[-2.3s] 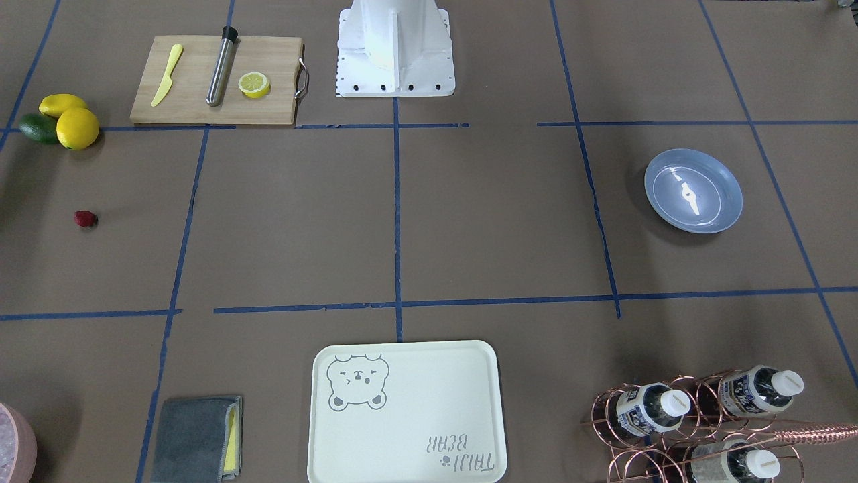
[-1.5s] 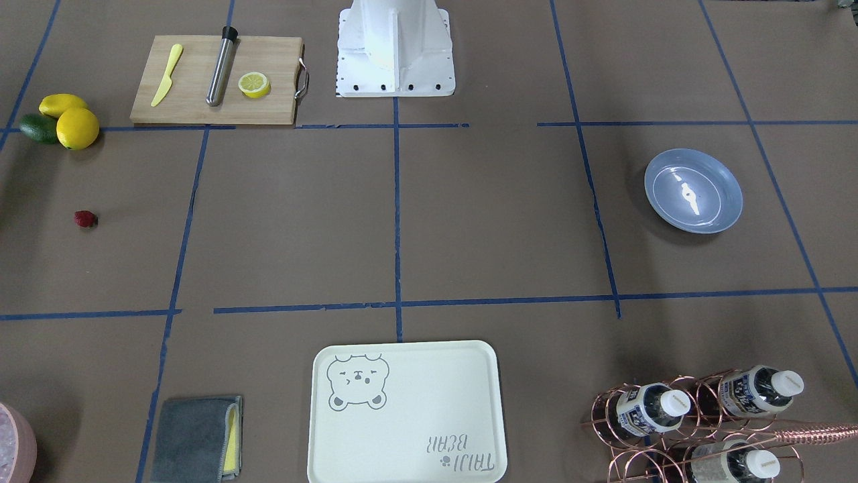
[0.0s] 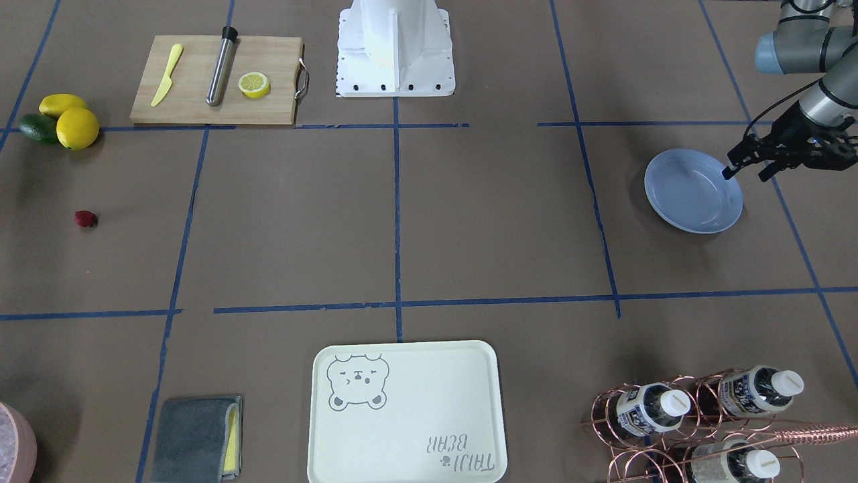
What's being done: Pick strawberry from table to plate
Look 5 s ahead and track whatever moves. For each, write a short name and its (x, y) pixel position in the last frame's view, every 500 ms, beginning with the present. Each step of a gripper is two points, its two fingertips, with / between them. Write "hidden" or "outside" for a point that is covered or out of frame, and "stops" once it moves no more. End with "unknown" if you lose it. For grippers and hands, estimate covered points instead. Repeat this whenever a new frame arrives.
light blue plate: (693, 190) (693, 190) (693, 190) (692, 190) (692, 189) (689, 198) (685, 209) (626, 230) (550, 227) (472, 212) (405, 199)
robot's left gripper: (760, 179)/(725, 176) (750, 184)/(721, 182) (743, 186)/(722, 185) (735, 188)/(723, 188) (730, 190)/(723, 190) (725, 182)/(721, 182) (737, 186)/(735, 186) (690, 218)/(688, 218) (533, 197)/(531, 198) (461, 180)/(459, 181) (448, 175)/(444, 176)
robot's right gripper: outside outside outside outside outside outside outside outside outside (35, 204)/outside (37, 203)/outside

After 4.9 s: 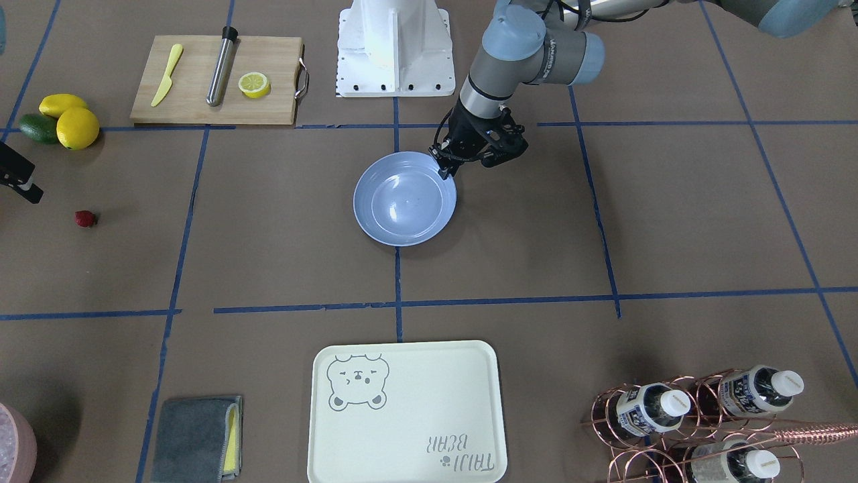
red strawberry: (86, 217) (86, 217) (86, 217) (86, 217) (86, 217) (86, 217) (86, 217) (90, 215) (94, 212) (120, 208) (243, 190)
robot's left gripper: (447, 174)/(444, 176) (459, 166)/(433, 174) (509, 172)/(469, 182) (529, 179)/(487, 189) (531, 180)/(489, 190) (531, 180)/(489, 190) (531, 180)/(489, 190) (530, 180)/(489, 190) (534, 179)/(492, 189) (577, 193)/(529, 201) (650, 207)/(596, 209)
robot's right gripper: (37, 203)/outside (47, 201)/outside (73, 200)/(19, 204) (88, 214)/(39, 218) (101, 221)/(55, 225) (106, 222)/(67, 226) (101, 224)/(73, 227) (95, 225)/(80, 227) (103, 217)/(88, 219) (157, 212)/(140, 214) (287, 190)/(270, 192)

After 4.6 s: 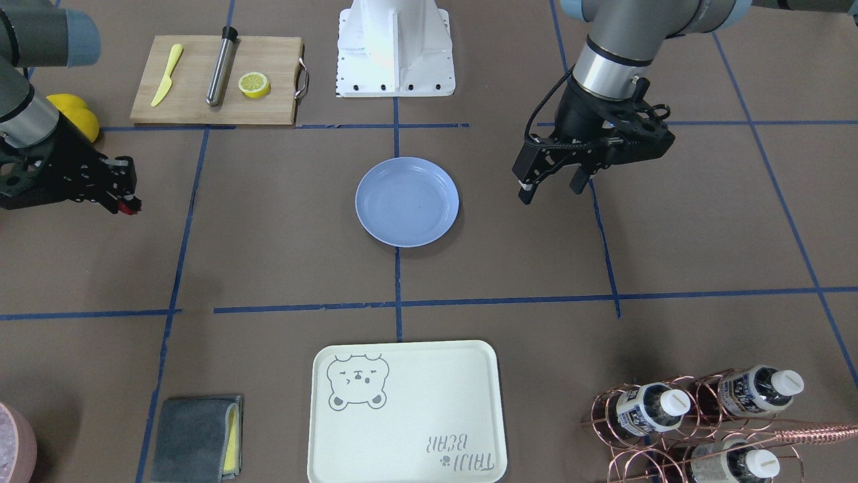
red strawberry: (129, 207) (289, 183) (343, 185) (382, 191) (401, 196) (407, 201) stops
robot's left gripper: (595, 198)/(544, 204) (673, 210)/(618, 211) (766, 216)/(703, 212) (804, 216)/(739, 212) (809, 215)/(744, 211) (810, 215)/(745, 211) (810, 216)/(745, 212) (810, 216)/(745, 213) (819, 215)/(753, 212) outside/(853, 205) outside
robot's right gripper: (191, 208)/(174, 211) (319, 187)/(302, 188) (383, 191)/(368, 191) (403, 197)/(388, 198) (408, 200)/(393, 201) (413, 209)/(399, 210) (414, 210)/(399, 211) (430, 203)/(386, 206) (381, 202)/(329, 206) (231, 215)/(171, 225) (6, 196)/outside

